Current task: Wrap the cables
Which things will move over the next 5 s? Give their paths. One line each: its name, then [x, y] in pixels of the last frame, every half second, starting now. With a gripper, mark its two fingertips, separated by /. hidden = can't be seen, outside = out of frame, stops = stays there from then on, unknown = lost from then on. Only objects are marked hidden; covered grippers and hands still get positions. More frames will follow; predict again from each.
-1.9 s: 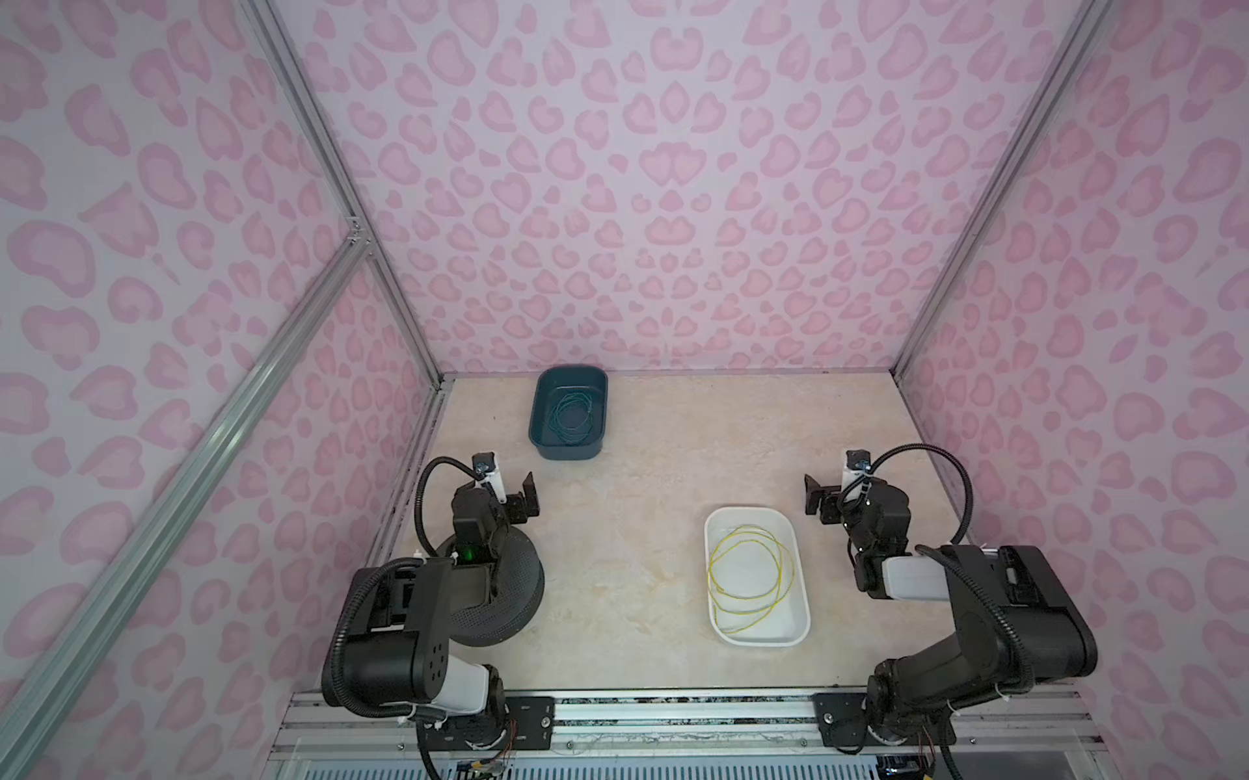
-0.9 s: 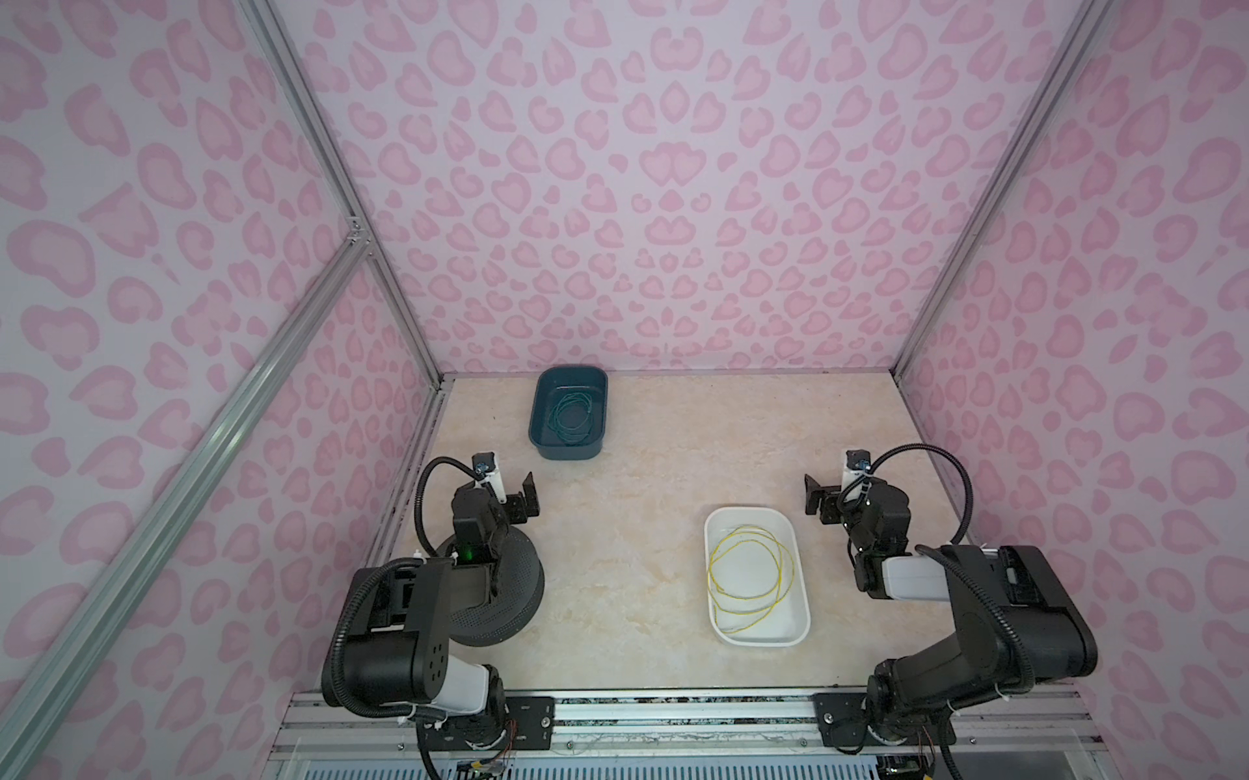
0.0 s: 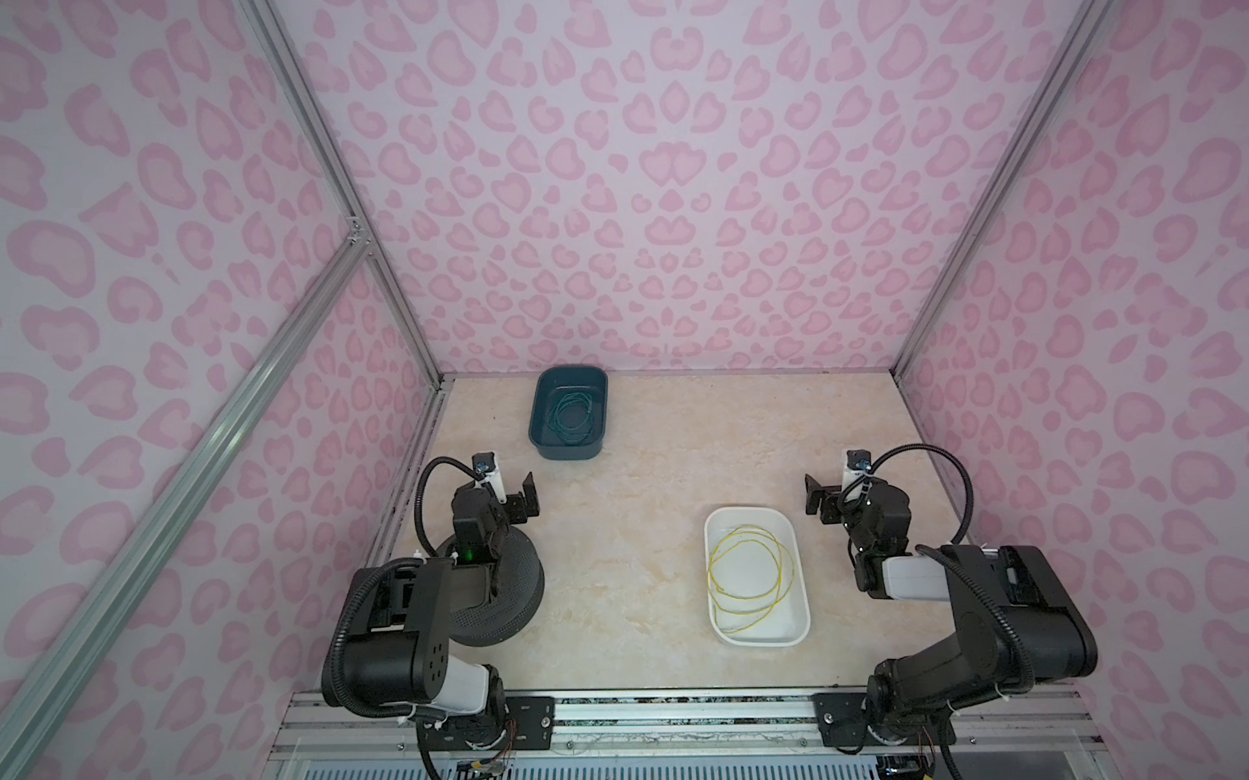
white plastic tray: [755, 575] [755, 575] [755, 575] [756, 575] [751, 562] [711, 498] [671, 434] [655, 417] stops
thin yellow cable: [749, 577] [749, 577] [749, 577] [750, 577] [744, 564] [706, 500] [669, 436] [653, 417] stops
robot's left gripper: [484, 479]/[531, 476] [478, 452]/[526, 450] [476, 438]/[523, 429] [486, 516]/[523, 490] [514, 523]/[546, 497] [517, 522]/[548, 496] [521, 524]/[551, 498] [523, 521]/[554, 496] [523, 522]/[554, 496] [495, 546]/[533, 514] [485, 574]/[528, 540]
robot's right gripper: [808, 477]/[855, 474] [796, 436]/[848, 431] [813, 463]/[843, 470] [805, 550]/[819, 553] [797, 568]/[800, 569] [778, 520]/[779, 520] [707, 429]/[709, 429] [687, 410]/[688, 410] [677, 400]/[686, 405] [700, 391]/[713, 398] [680, 473]/[694, 475]

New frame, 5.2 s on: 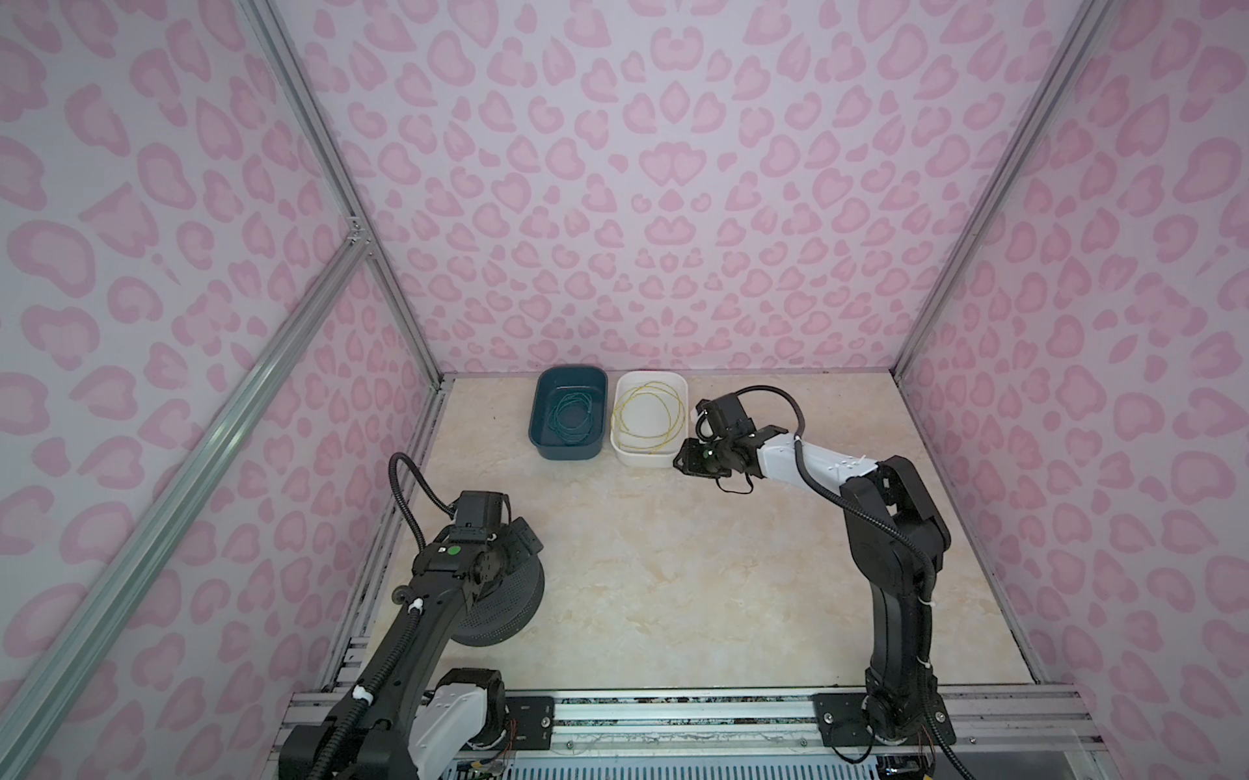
dark grey spool: [486, 585] [512, 572] [607, 548] [679, 546] stops
robot's left gripper: [486, 574]/[529, 540] [520, 555]/[557, 528] [626, 533]/[665, 520] [692, 531]/[733, 523] [669, 499]/[715, 499] [558, 517]/[608, 511] [515, 537]/[562, 521] [535, 541]/[586, 532] [535, 542]/[586, 533] [536, 538]/[588, 530] [538, 530]/[591, 525]
robot's right gripper: [673, 464]/[686, 466] [684, 463]/[700, 464] [762, 479]/[782, 483] [791, 485]/[813, 491] [767, 478]/[789, 482] [745, 468]/[772, 470] [705, 446]/[718, 447] [679, 419]/[693, 419] [663, 413]/[673, 413] [663, 413]/[663, 413] [669, 394]/[670, 394]

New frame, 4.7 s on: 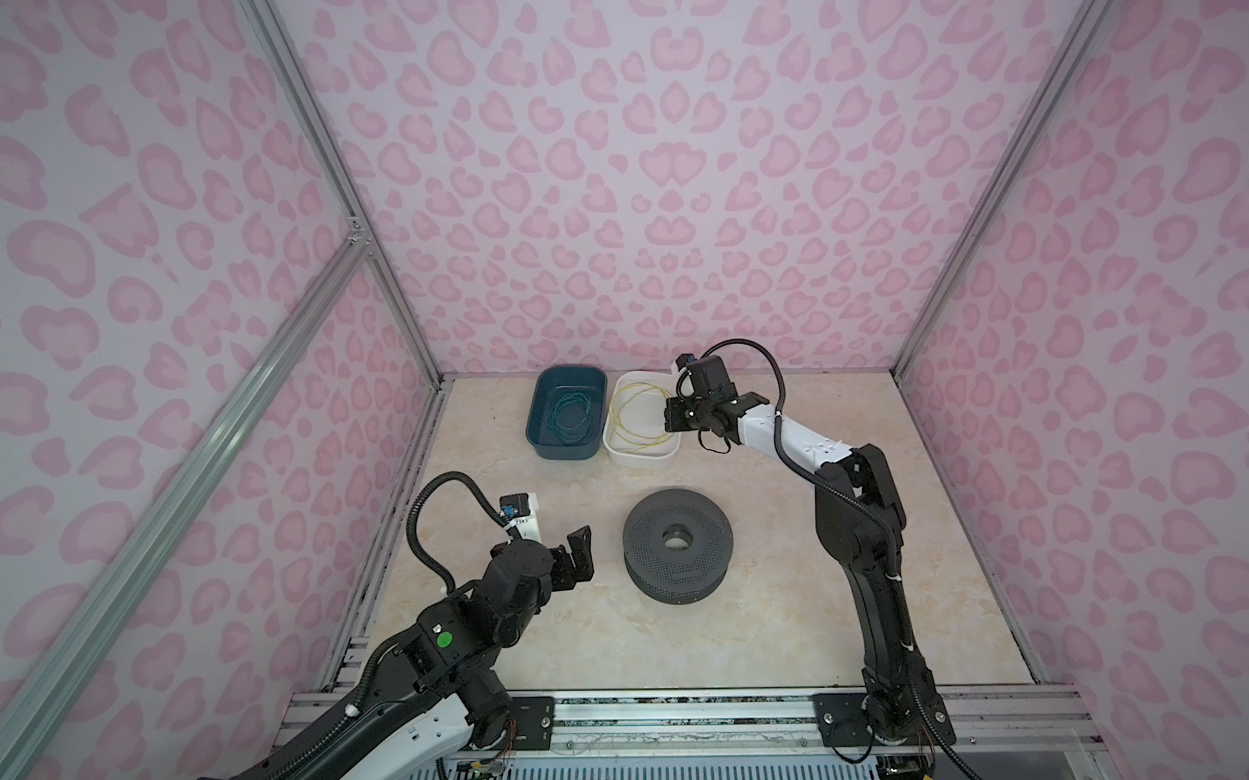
thin yellow cable: [644, 413] [647, 396] [654, 386] [679, 413] [706, 447] [705, 464] [697, 471] [693, 468] [690, 466] [683, 452] [669, 446]
robot's left gripper: [536, 536]/[589, 529] [536, 530]/[589, 524] [526, 524]/[579, 519] [518, 510]/[566, 495] [586, 482]/[617, 470] [640, 478]/[666, 470] [653, 473]/[672, 466] [660, 471]/[665, 469] [650, 470]/[651, 469] [625, 445]/[626, 445] [624, 414]/[625, 413]
robot's right gripper: [665, 413]/[665, 413] [672, 390]/[672, 390] [680, 382]/[680, 382] [709, 411]/[709, 411] [744, 449]/[744, 449] [751, 464]/[751, 464] [732, 474]/[733, 474] [731, 471]/[731, 471] [741, 470]/[742, 470] [740, 488]/[747, 487] [737, 468]/[748, 467]

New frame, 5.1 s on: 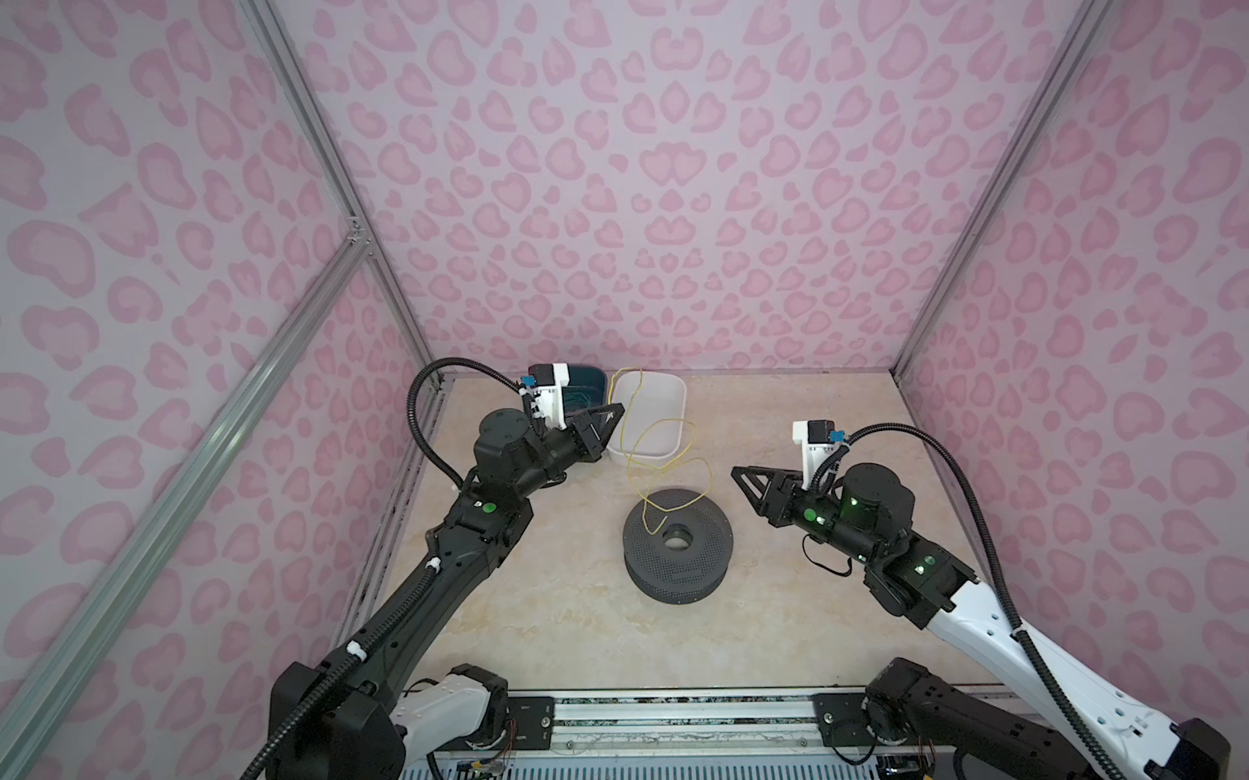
thin yellow cable: [658, 450] [656, 437] [671, 427] [679, 431] [697, 423] [752, 412] [773, 402] [773, 394] [779, 394] [763, 390] [738, 400]
robot's left gripper: [622, 409]/[623, 408] [617, 406]/[618, 406] [617, 411]/[618, 411] [620, 413]/[620, 413] [618, 419]/[619, 419] [619, 469]/[620, 469] [614, 519]/[615, 519] [619, 540]/[620, 540] [626, 533]/[627, 533] [578, 501]/[613, 508] [652, 430]/[683, 444]
robot's right gripper: [733, 470]/[746, 470] [716, 467]/[728, 472] [685, 460]/[699, 464] [675, 439]/[681, 443] [703, 426]/[703, 426] [795, 394]/[796, 395] [820, 383]/[820, 383] [823, 380]/[823, 381] [837, 374]/[837, 374] [839, 370]/[840, 371] [773, 408]/[773, 408]

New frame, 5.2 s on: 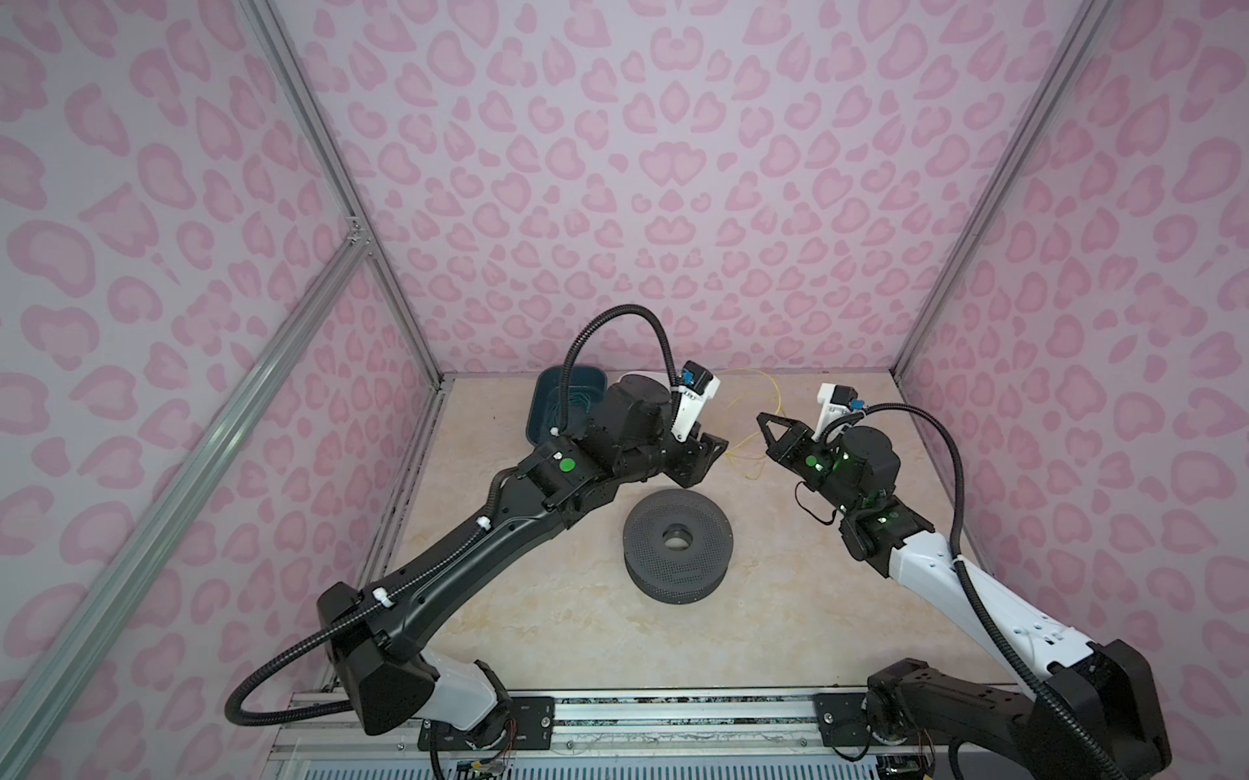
thin yellow cable: [726, 408] [712, 433] [711, 438] [695, 433] [708, 435] [703, 448] [705, 444] [716, 434] stops
robot's left gripper: [701, 429]/[727, 446] [729, 444]/[744, 460] [740, 457]/[741, 458] [719, 445]/[721, 446] [720, 425]/[722, 426] [721, 430]/[722, 431] [718, 438]/[719, 439] [712, 449]/[714, 450] [672, 469]/[673, 470] [643, 490]/[645, 491] [628, 491]/[632, 494]
robot's right gripper: [759, 416]/[759, 416] [750, 433]/[750, 433] [745, 437]/[745, 437] [778, 435]/[786, 442] [743, 474]/[752, 483] [715, 454]/[717, 456] [730, 437]/[731, 438] [795, 416]/[795, 416] [873, 400]/[874, 400] [894, 394]/[894, 395] [884, 393]/[884, 393]

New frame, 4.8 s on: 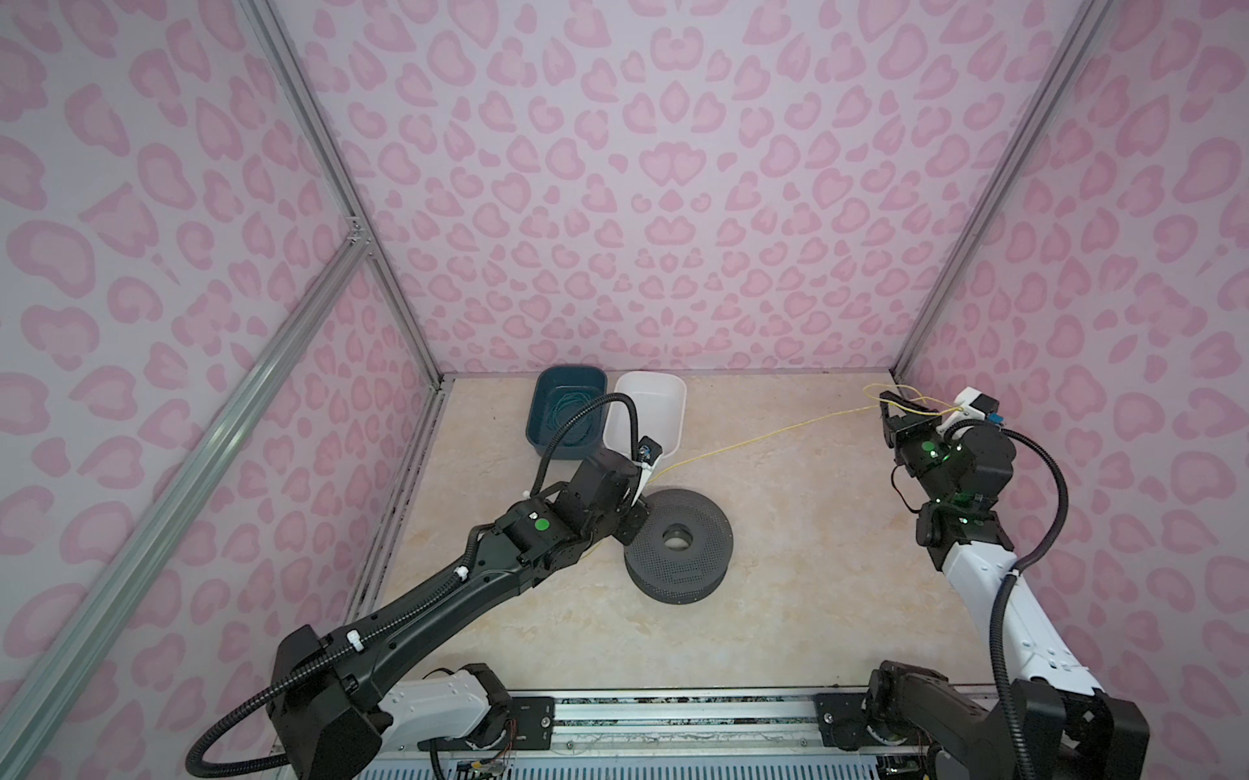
thin yellow cable: [732, 447] [708, 438] [675, 491] [646, 510] [654, 526] [650, 531] [643, 538] [635, 543] stops
robot's left gripper: [635, 491]/[636, 492] [602, 476]/[629, 497] [659, 424]/[686, 451] [760, 430]/[776, 458] [768, 451]/[771, 457] [738, 450]/[740, 451] [705, 449]/[707, 451] [695, 460]/[697, 462] [683, 468]/[684, 469] [682, 476]/[683, 477] [684, 479]/[685, 480]
robot's right gripper: [888, 393]/[888, 394] [855, 402]/[855, 403] [815, 425]/[816, 425] [811, 430]/[812, 431] [808, 433]/[808, 434] [810, 441]/[820, 450] [774, 466]/[791, 464] [728, 486]/[757, 466] [734, 480]/[766, 446] [746, 439]/[773, 415] [729, 433]/[750, 410]

